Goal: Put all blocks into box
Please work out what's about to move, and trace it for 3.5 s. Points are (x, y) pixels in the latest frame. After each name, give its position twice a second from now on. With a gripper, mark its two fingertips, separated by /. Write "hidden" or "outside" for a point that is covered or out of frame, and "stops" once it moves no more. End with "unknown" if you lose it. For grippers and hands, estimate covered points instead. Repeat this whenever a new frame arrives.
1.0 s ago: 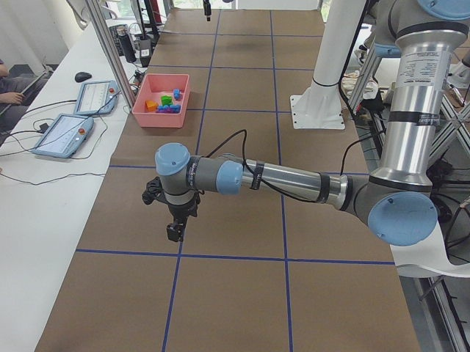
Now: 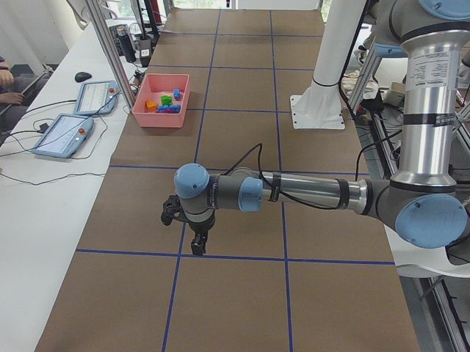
robot's left gripper: (203, 251)/(210, 226) (205, 244)/(211, 219) (206, 241)/(211, 216) (205, 246)/(211, 221) stops

